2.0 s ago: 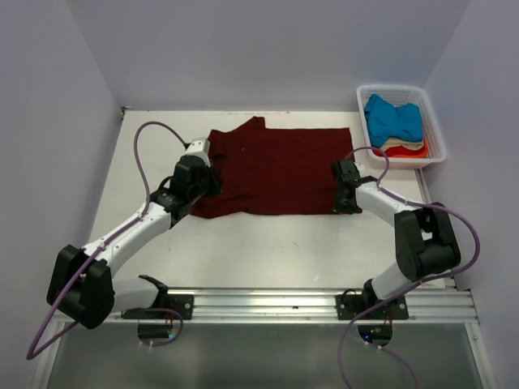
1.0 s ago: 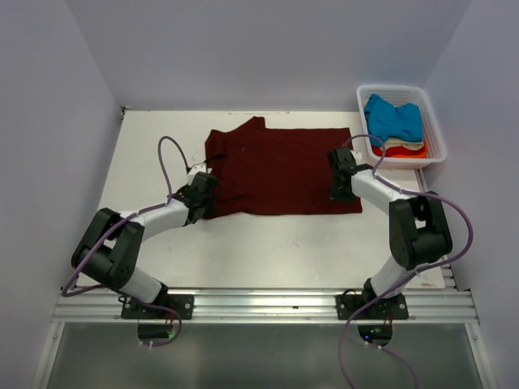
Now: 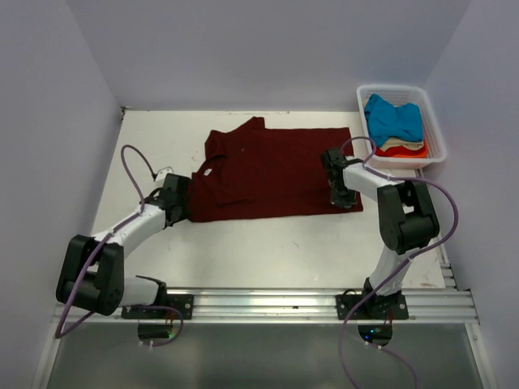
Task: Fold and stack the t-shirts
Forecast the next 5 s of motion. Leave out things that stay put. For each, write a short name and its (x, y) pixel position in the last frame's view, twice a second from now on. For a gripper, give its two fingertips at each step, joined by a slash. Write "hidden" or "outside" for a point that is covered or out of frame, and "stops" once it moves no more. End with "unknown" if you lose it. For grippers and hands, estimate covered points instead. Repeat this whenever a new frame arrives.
robot's left gripper: (180, 215)/(180, 215) (178, 214)/(178, 214) (182, 211)/(182, 211) (194, 201)/(194, 201) (203, 205)/(203, 205) (195, 200)/(195, 199) (193, 207)/(193, 207) (192, 209)/(192, 209) (188, 218)/(188, 218) (187, 208)/(187, 208) (188, 200)/(188, 200)
robot's right gripper: (346, 208)/(346, 208) (350, 215)/(350, 215) (349, 216)/(349, 216) (349, 216)/(349, 216) (349, 216)/(349, 216) (349, 216)/(349, 216) (349, 217)/(349, 217) (349, 217)/(349, 217) (348, 218)/(348, 218) (314, 206)/(314, 206) (259, 209)/(259, 209)

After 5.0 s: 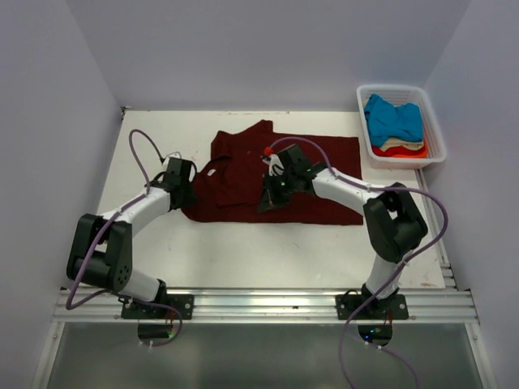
robot's left gripper: (188, 200)/(188, 200) (188, 198)/(188, 198) (185, 199)/(185, 199) (192, 201)/(192, 201) (202, 201)/(202, 201) (202, 211)/(202, 211) (201, 218)/(201, 218) (192, 224)/(192, 224) (211, 210)/(211, 210) (214, 201)/(214, 201) (200, 214)/(200, 214)
robot's right gripper: (259, 209)/(259, 209) (226, 211)/(226, 211) (238, 209)/(238, 209) (240, 208)/(240, 208) stops

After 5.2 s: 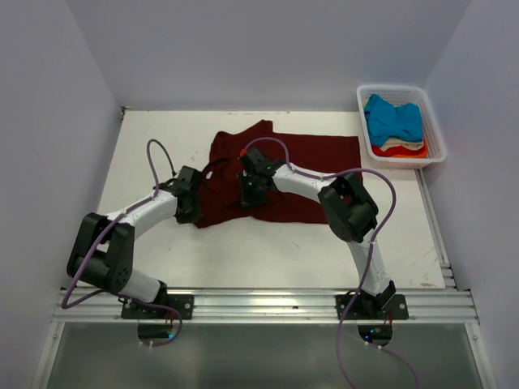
dark red t-shirt: (279, 177) (279, 177) (279, 178) (280, 179) (281, 180) (281, 181) (281, 181) (280, 182) (271, 186) stops
robot's left gripper: (193, 221)/(193, 221) (189, 211)/(189, 211) (207, 220)/(207, 220) (194, 227)/(194, 227) (182, 230)/(182, 230) (214, 201)/(214, 201) (215, 226)/(215, 226) (206, 221)/(206, 221) (185, 225)/(185, 225) (178, 226)/(178, 226) (177, 228)/(177, 228)
robot's right gripper: (243, 208)/(243, 208) (243, 208)/(243, 208) (243, 208)/(243, 208) (243, 208)/(243, 208) (248, 218)/(249, 218) (243, 217)/(246, 216) (288, 197)/(288, 197) (322, 206)/(322, 206) (336, 216)/(336, 216) (337, 226)/(337, 226) (336, 229)/(336, 229)

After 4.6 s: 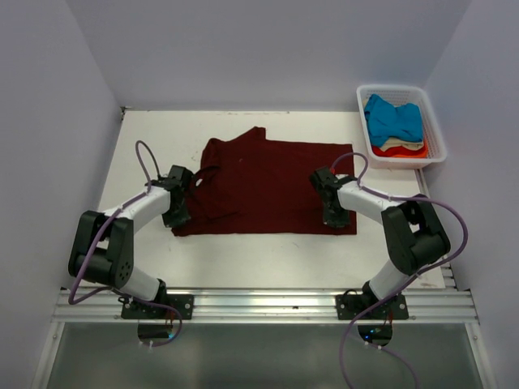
dark red t-shirt: (268, 187) (268, 187) (268, 192) (268, 192) (269, 193) (269, 195) (268, 199) (268, 199) (267, 199) (267, 199) (261, 198)
robot's left gripper: (176, 226)/(176, 226) (179, 229)/(179, 229) (181, 218)/(181, 218) (190, 220)/(190, 220) (188, 223)/(188, 223) (191, 232)/(191, 232) (191, 199)/(191, 199) (204, 193)/(204, 193) (212, 198)/(212, 198) (201, 194)/(201, 194) (184, 193)/(184, 193)
robot's right gripper: (337, 227)/(337, 227) (336, 229)/(336, 229) (332, 238)/(332, 238) (328, 229)/(328, 229) (329, 229)/(329, 229) (330, 235)/(330, 235) (295, 207)/(295, 207) (269, 208)/(269, 208) (271, 209)/(271, 209) stops

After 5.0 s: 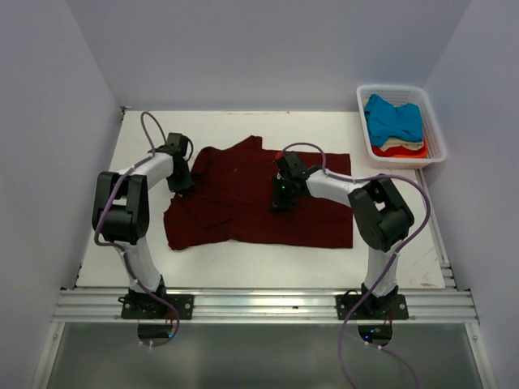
dark red t-shirt: (261, 198) (261, 196) (262, 196) (267, 196) (267, 196) (267, 196) (268, 197) (269, 198) (271, 200) (278, 207) (291, 218)
robot's left gripper: (184, 193)/(184, 193) (174, 190)/(174, 190) (168, 189)/(168, 189) (171, 147)/(171, 147) (219, 143)/(224, 142) (218, 142)/(223, 141) (216, 154)/(219, 154) (228, 169)/(228, 169) (234, 163)/(234, 163) (249, 206)/(249, 206) (252, 230)/(260, 232)
robot's right gripper: (272, 210)/(272, 210) (278, 210)/(278, 210) (284, 209)/(284, 209) (285, 208)/(285, 208) (277, 184)/(281, 183) (291, 183)/(296, 182) (293, 188)/(299, 188) (292, 191)/(298, 190) (293, 194)/(298, 193) (294, 197)/(299, 197) (294, 199)/(299, 199)

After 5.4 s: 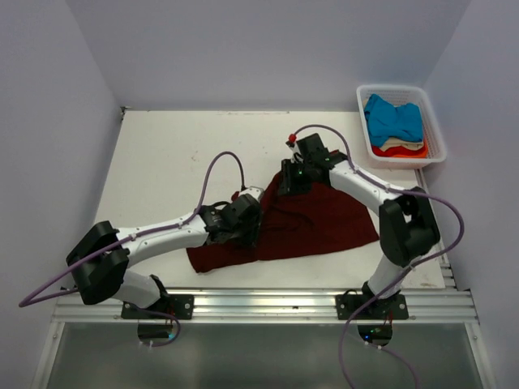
dark red t-shirt: (294, 220) (293, 223) (294, 224) (296, 227) (296, 228) (290, 232) (287, 233) (286, 233) (286, 232) (286, 232) (290, 233)
robot's left gripper: (244, 236)/(257, 240) (235, 246)/(248, 248) (231, 241)/(246, 243) (215, 228)/(234, 227) (220, 232)/(238, 232) (237, 212)/(255, 213) (267, 210)/(280, 212) (274, 226)/(282, 227) (279, 216)/(279, 216) (261, 217)/(261, 217) (251, 263)/(258, 266)
robot's right gripper: (278, 194)/(285, 194) (256, 200)/(264, 199) (263, 207)/(267, 207) (268, 210)/(268, 210) (289, 209)/(289, 209) (304, 230)/(304, 230) (300, 237)/(309, 237) (306, 233)/(314, 233) (309, 229)/(312, 229) (306, 223)/(311, 222) (303, 218)/(312, 218)

